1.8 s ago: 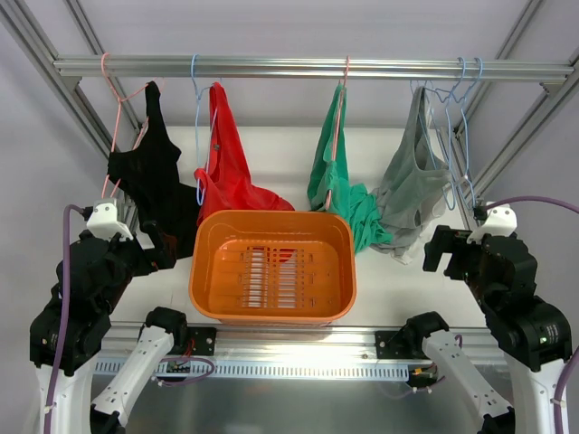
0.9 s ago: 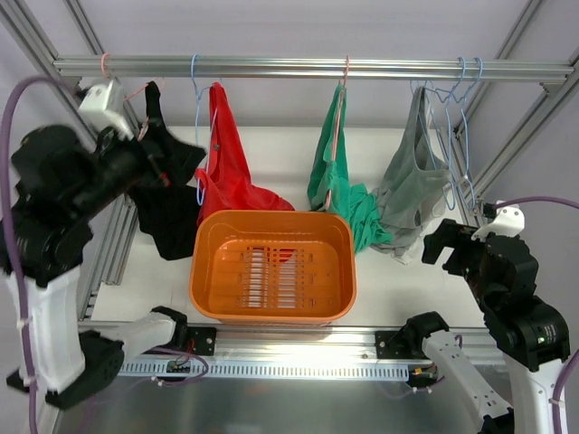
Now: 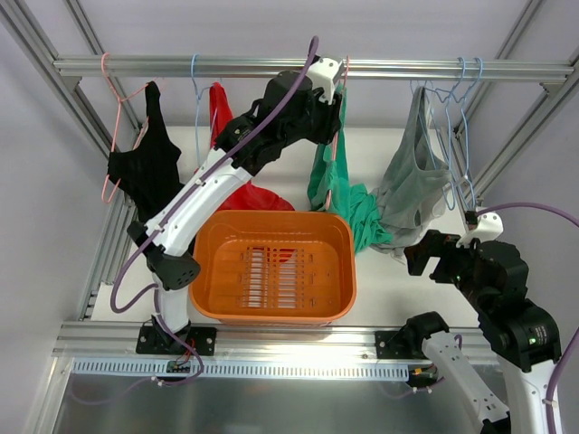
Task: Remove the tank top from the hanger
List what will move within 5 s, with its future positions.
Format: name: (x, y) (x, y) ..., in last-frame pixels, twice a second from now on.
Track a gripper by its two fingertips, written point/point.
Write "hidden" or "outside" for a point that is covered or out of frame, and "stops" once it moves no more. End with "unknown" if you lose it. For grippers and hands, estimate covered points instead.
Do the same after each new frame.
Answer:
green tank top: (344, 185) (348, 185) (351, 184) (350, 184) (348, 189) (348, 195) (346, 197) (348, 196) (354, 190) (365, 192) (388, 198)
pink wire hanger: (337, 134) (345, 132) (351, 129) (348, 135) (341, 155) (341, 172) (339, 179) (339, 180) (341, 182) (367, 131) (401, 72)
robot's left gripper: (331, 120)/(340, 124) (342, 127)/(342, 127) (352, 121)/(352, 121) (355, 135)/(356, 135) (340, 155)/(341, 155) (341, 175)/(341, 175) (337, 184)/(337, 185) (336, 184)/(337, 185) (335, 188)/(336, 188) (341, 181)/(341, 181) (393, 107)/(394, 108)
robot's right gripper: (407, 248)/(443, 251) (405, 250)/(441, 252) (404, 250)/(439, 253) (401, 248)/(436, 250) (385, 230)/(415, 227) (386, 173)/(408, 170) (380, 151)/(400, 145) (389, 139)/(389, 139) (425, 114)/(425, 114) (433, 110)/(433, 110) (476, 141)/(476, 141)

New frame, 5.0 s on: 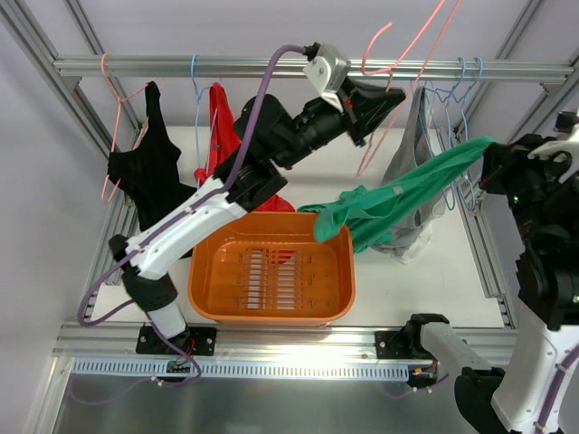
green tank top: (391, 199) (411, 220) (376, 246) stops
pink wire hanger: (404, 69) (367, 63) (308, 108) (325, 117) (322, 146) (325, 177) (324, 151) (324, 119) (323, 112) (319, 109) (314, 111)
robot's left gripper: (403, 91)/(404, 92) (370, 85)/(370, 85) (308, 129)/(309, 129) (327, 150)/(327, 151) (328, 177)/(329, 177) (321, 208)/(322, 208) (329, 165)/(329, 165) (332, 134)/(333, 134) (329, 121)/(330, 121) (326, 119)/(326, 119) (319, 120)/(320, 120)
robot's right gripper: (489, 142)/(489, 142) (531, 177)/(531, 177) (412, 242)/(412, 242) (382, 262)/(411, 264) (384, 254)/(414, 255) (384, 254)/(414, 255) (383, 253)/(412, 253) (380, 252)/(409, 251) (379, 251)/(406, 249) (377, 253)/(404, 250) (375, 255)/(400, 252)

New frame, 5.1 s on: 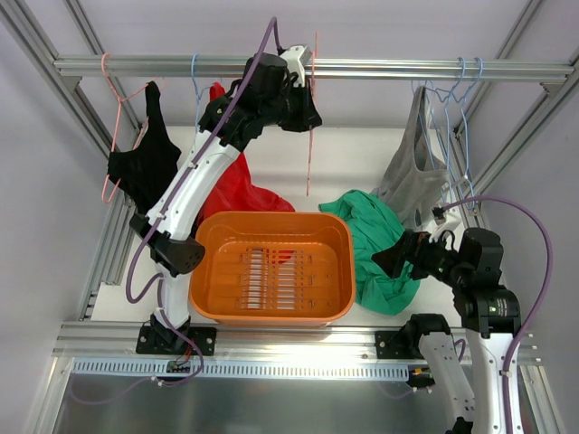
pink wire hanger: (312, 112) (304, 117) (307, 124) (305, 147) (307, 181) (317, 214) (329, 235) (324, 242) (322, 224) (309, 182) (322, 129)
robot's left gripper: (319, 121)/(320, 121) (312, 125)/(312, 125) (314, 131)/(315, 131) (313, 153)/(314, 153) (317, 186)/(318, 186) (315, 220)/(315, 220) (333, 245)/(334, 245) (335, 250)/(335, 250) (334, 223)/(334, 224) (318, 180)/(319, 181) (330, 121)/(331, 121)
robot's right gripper: (373, 256)/(399, 252) (371, 256)/(395, 252) (371, 258)/(395, 253) (369, 260)/(391, 254) (366, 246)/(385, 237) (376, 221)/(382, 213) (373, 188)/(377, 184) (351, 183)/(351, 183) (352, 194)/(354, 193) (413, 161)/(451, 158) (418, 192)/(457, 186)

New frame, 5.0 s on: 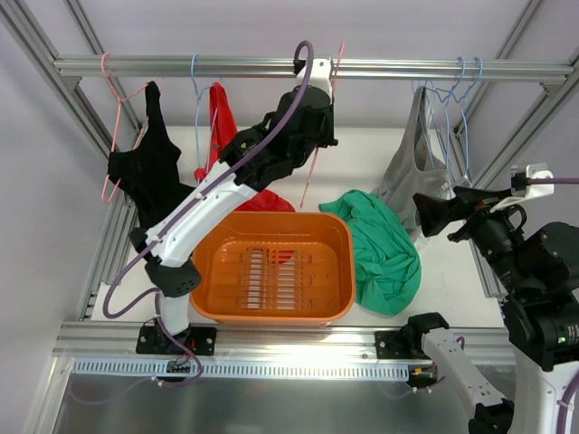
green tank top: (375, 250) (375, 250) (375, 250) (375, 250) (375, 250) (375, 250) (374, 246) (376, 226) (390, 207) (406, 203) (378, 199)
pink wire hanger: (323, 125) (329, 125) (330, 131) (328, 131) (332, 131) (335, 131) (336, 131) (331, 131) (333, 131) (337, 131) (327, 131)
robot's left gripper: (330, 120)/(331, 120) (333, 125)/(333, 125) (298, 133)/(338, 134) (226, 182)/(261, 186) (206, 213)/(242, 220) (182, 226)/(220, 231) (163, 232)/(202, 232) (157, 233)/(196, 231) (154, 233)/(192, 230) (147, 234)/(186, 228) (142, 235)/(180, 227)
robot's right gripper: (418, 193)/(456, 187) (406, 205)/(442, 197) (381, 216)/(411, 209) (370, 241)/(402, 237) (359, 258)/(389, 256) (357, 261)/(377, 260) (368, 252)/(368, 252) (395, 204)/(396, 204) (408, 166)/(408, 166) (447, 144)/(447, 144) (412, 91)/(412, 91)

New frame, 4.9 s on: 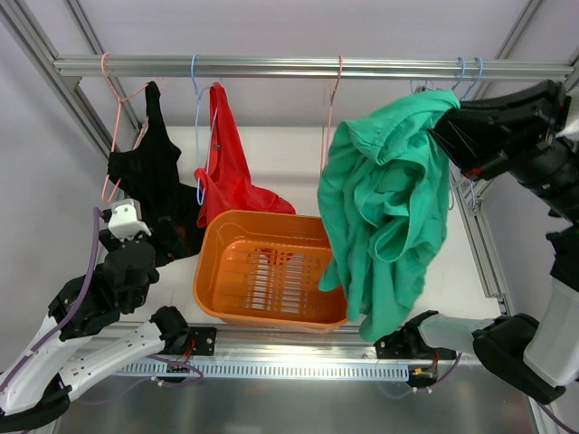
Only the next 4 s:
green tank top: (385, 206) (330, 150) (296, 199) (285, 256) (286, 278) stops
robot's left gripper: (142, 235)/(181, 228) (139, 236)/(177, 228) (138, 237)/(175, 228) (126, 242)/(162, 228) (121, 243)/(157, 227) (139, 235)/(176, 223) (138, 235)/(175, 225) (139, 243)/(175, 233) (138, 242)/(174, 231)
robot's right gripper: (419, 103)/(419, 103) (365, 44)/(365, 44) (300, 117)/(300, 116) (293, 199)/(293, 199) (289, 249)/(289, 249) (283, 250)/(310, 230) (385, 238)/(422, 230) (409, 249)/(449, 246) (408, 236)/(448, 238)

